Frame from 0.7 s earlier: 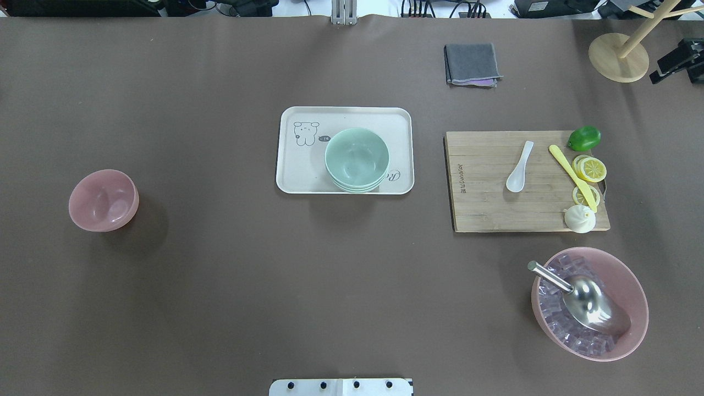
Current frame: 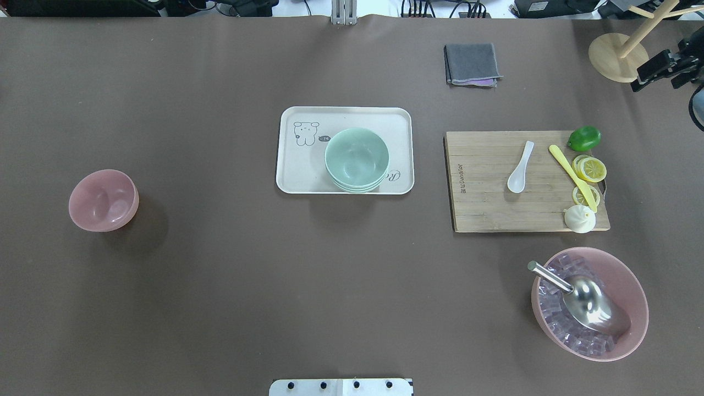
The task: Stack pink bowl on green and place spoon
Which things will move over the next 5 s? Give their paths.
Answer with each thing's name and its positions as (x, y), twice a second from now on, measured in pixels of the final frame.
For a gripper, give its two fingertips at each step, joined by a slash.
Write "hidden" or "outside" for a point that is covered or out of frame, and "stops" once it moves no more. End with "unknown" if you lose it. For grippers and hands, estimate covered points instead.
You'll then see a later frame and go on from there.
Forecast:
small pink bowl: (103, 200) (103, 200) (103, 200) (106, 200) (177, 170) (280, 125) (347, 119) (364, 137) (360, 152) stops
white ceramic spoon: (519, 169) (519, 169) (519, 169) (519, 169) (519, 169) (519, 169) (519, 169) (519, 169) (519, 169) (501, 162) (474, 150)
robot's left gripper: outside outside/(24, 160) (35, 187)/(67, 194) (69, 193)/(97, 199) (130, 174)/(132, 174) (250, 123)/(252, 122) (325, 131)/(327, 131) (332, 141)/(334, 141) (321, 138)/(350, 134) (313, 135)/(355, 129) (289, 134)/(332, 127)
robot's right gripper: (635, 88)/(673, 85) (598, 98)/(636, 99) (542, 112)/(579, 116) (517, 116)/(555, 121) (509, 120)/(547, 126) (494, 139)/(532, 147) (496, 150)/(534, 157) (496, 153)/(534, 160) (498, 158)/(536, 165) (509, 164)/(529, 167) (507, 157)/(510, 157)

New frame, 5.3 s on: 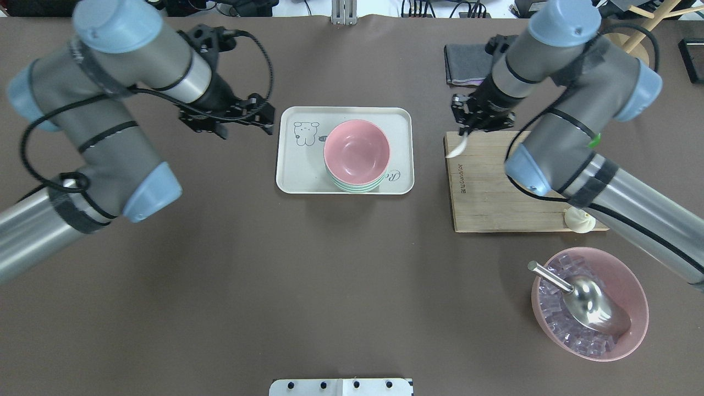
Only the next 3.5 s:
white ceramic spoon: (460, 144) (396, 146) (358, 149) (364, 151) stops
robot's left gripper: (233, 133)/(274, 129) (160, 134)/(201, 134) (152, 133)/(192, 133) (47, 127)/(88, 136) outside outside stops
robot's right gripper: (463, 135)/(465, 136) (365, 123)/(368, 125) (372, 120)/(393, 131) (532, 101)/(572, 110) (682, 100)/outside (700, 106)/outside stops

